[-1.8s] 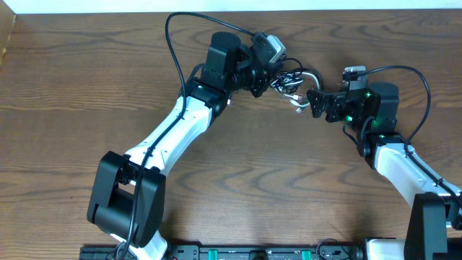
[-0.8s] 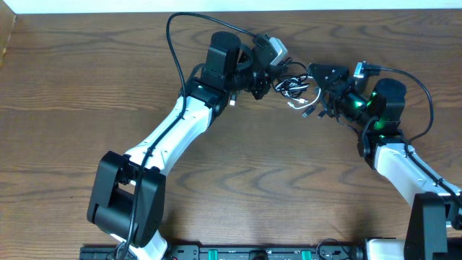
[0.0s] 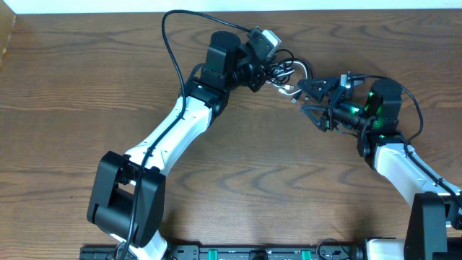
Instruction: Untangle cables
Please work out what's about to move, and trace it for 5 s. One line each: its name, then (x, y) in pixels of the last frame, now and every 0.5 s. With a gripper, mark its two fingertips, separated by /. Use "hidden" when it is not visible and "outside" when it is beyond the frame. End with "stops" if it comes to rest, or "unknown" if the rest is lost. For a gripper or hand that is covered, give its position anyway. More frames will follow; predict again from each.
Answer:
black cable: (283, 71) (291, 78) (300, 85) (300, 87) (293, 84) (287, 81) (278, 86) (259, 96) (239, 110) (238, 134) (239, 134)
white cable: (290, 77) (296, 85) (301, 94) (300, 93) (297, 95) (294, 96) (289, 100) (269, 105) (247, 112) (256, 128) (255, 128)
robot's left gripper: (274, 54)/(275, 55) (293, 65)/(294, 67) (297, 69)/(298, 71) (302, 72)/(303, 74) (288, 58)/(289, 59) (270, 45)/(272, 46) (249, 33)/(250, 34) (249, 36)/(250, 37) (250, 71)/(251, 72) (242, 113)/(249, 117) (209, 86)/(239, 101)
robot's right gripper: (300, 82)/(301, 105) (297, 78)/(300, 91) (307, 76)/(312, 91) (310, 93)/(310, 93) (312, 105)/(312, 105) (315, 111)/(315, 111) (323, 115)/(323, 115) (313, 94)/(325, 106) (306, 84)/(317, 93) stops

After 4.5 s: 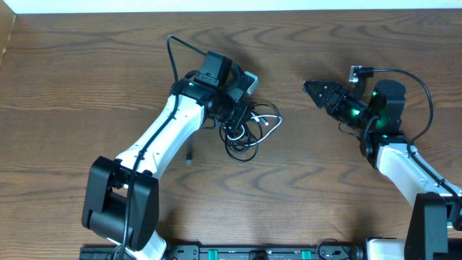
black cable: (238, 134) (239, 134) (238, 136) (239, 137) (238, 136) (240, 132) (253, 118) (263, 105) (274, 92) (286, 94) (287, 81)
white cable: (256, 128) (255, 128) (255, 128) (255, 128) (256, 128) (260, 126) (269, 111) (274, 95) (280, 78) (293, 84) (294, 77)
robot's left gripper: (242, 113)/(249, 117) (209, 86)/(239, 101) (198, 85)/(230, 97) (210, 119)/(240, 131) (212, 127)/(243, 136) (234, 134)/(236, 134) (252, 92)/(253, 93) (255, 74)/(255, 75) (258, 76)/(259, 77) (279, 75)/(280, 76) (290, 72)/(291, 73)
robot's right gripper: (306, 84)/(316, 94) (306, 85)/(318, 94) (307, 85)/(319, 94) (307, 85)/(319, 94) (307, 85)/(320, 94) (307, 85)/(320, 94) (304, 83)/(316, 85) (299, 88)/(306, 77) (305, 73)/(312, 68) (308, 71)/(318, 73) (297, 79)/(308, 79)

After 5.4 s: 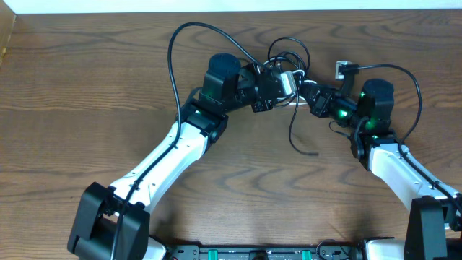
black cable: (292, 81) (298, 81) (294, 86) (287, 91) (293, 92) (288, 100) (283, 114) (281, 127) (279, 139) (280, 142) (280, 143)
white cable: (295, 81) (303, 87) (302, 89) (299, 88) (308, 89) (304, 95) (302, 106) (303, 115) (303, 123) stops
robot's left gripper: (292, 75)/(292, 76) (287, 67)/(287, 68) (274, 58)/(274, 59) (263, 62)/(264, 63) (256, 62)/(275, 92) (260, 63)/(278, 96) (257, 69)/(275, 103) (262, 87)/(276, 122) (269, 119)/(272, 143) (274, 115)/(273, 135) (274, 111)/(273, 132)
robot's right gripper: (301, 88)/(301, 88) (315, 89)/(315, 89) (315, 88)/(315, 88) (319, 76)/(319, 76) (321, 70)/(321, 70) (310, 78)/(310, 78) (302, 92)/(302, 92) (300, 101)/(300, 101) (304, 106)/(304, 106) (305, 110)/(305, 110) (303, 111)/(303, 111)

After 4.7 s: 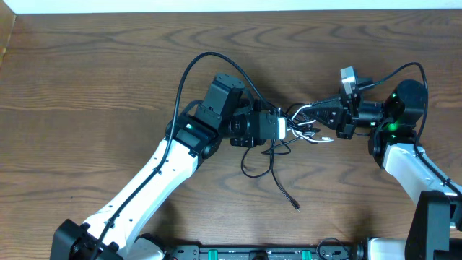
black cable: (281, 143) (280, 144) (284, 146) (287, 147) (273, 142) (272, 142) (271, 146) (273, 140) (279, 134) (284, 147) (285, 147)
white cable: (304, 126) (303, 127) (305, 128) (306, 130) (294, 123) (289, 117) (280, 123) (277, 116) (283, 106) (282, 122) (284, 119)
robot's left gripper: (272, 110)/(272, 131) (278, 115)/(277, 134) (282, 122)/(280, 137) (283, 127)/(282, 128) (279, 120)/(279, 122) (277, 111)/(277, 112) (280, 103)/(280, 104) (282, 88)/(283, 89) (280, 89)/(281, 90) (264, 121)/(264, 122) (264, 130)/(265, 135)
robot's right gripper: (305, 110)/(305, 110) (302, 112)/(302, 112) (302, 112)/(302, 112) (301, 112)/(301, 112) (302, 120)/(300, 101) (302, 107)/(304, 94) (295, 105)/(302, 104) (283, 120)/(297, 121) (287, 118)/(304, 119) (288, 111)/(305, 112) (287, 109)/(305, 110)

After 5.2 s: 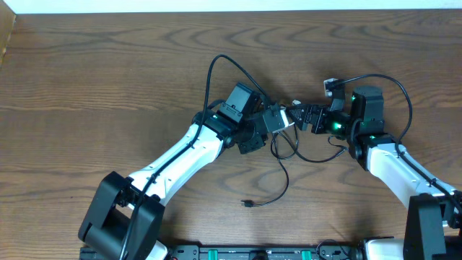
black cable: (285, 147) (285, 147) (285, 147) (289, 131) (290, 128) (292, 132) (287, 126) (282, 119) (263, 97) (254, 93) (260, 100)
white cable: (284, 118) (283, 118) (284, 119) (290, 108) (291, 106) (299, 108) (286, 108) (282, 110) (263, 90) (258, 87) (265, 94)
robot's left gripper: (264, 129)/(267, 137) (264, 123)/(269, 140) (267, 129)/(267, 130) (277, 116)/(277, 117) (277, 116)/(278, 118) (293, 127)/(293, 128) (271, 106)/(271, 108) (255, 90)/(256, 92) (241, 76)/(242, 78) (236, 76)/(237, 77) (251, 86)/(252, 87)
robot's right gripper: (287, 109)/(305, 110) (287, 109)/(305, 110) (287, 109)/(305, 111) (286, 111)/(305, 113) (283, 108)/(301, 108) (286, 105)/(307, 107) (297, 108)/(318, 113) (298, 113)/(319, 121) (294, 101)/(310, 96) (296, 103)/(302, 83) (276, 94)/(278, 87)

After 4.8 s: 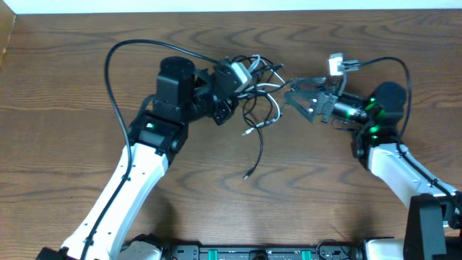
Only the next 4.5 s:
black cable: (258, 97) (263, 105) (268, 110) (273, 113) (273, 109) (278, 104) (288, 101) (288, 97) (285, 106) (286, 119)
white cable: (263, 91) (269, 99) (275, 105) (281, 110) (280, 106) (285, 102) (297, 97) (303, 92) (297, 102) (295, 113)
robot's left gripper: (247, 83)/(248, 84) (254, 88)/(255, 90) (264, 93)/(265, 94) (270, 97)/(271, 99) (270, 99)/(270, 100) (254, 74)/(272, 109) (234, 63)/(256, 95) (257, 84)/(268, 120) (271, 96)/(278, 124) (264, 98)/(270, 111)
robot's right gripper: (286, 95)/(290, 85) (269, 89)/(271, 88) (270, 78)/(272, 83) (271, 77)/(272, 81) (272, 78)/(272, 78) (276, 77)/(276, 77) (300, 78)/(300, 78) (298, 104)/(298, 104) (283, 119)/(283, 119) (278, 126)/(278, 126)

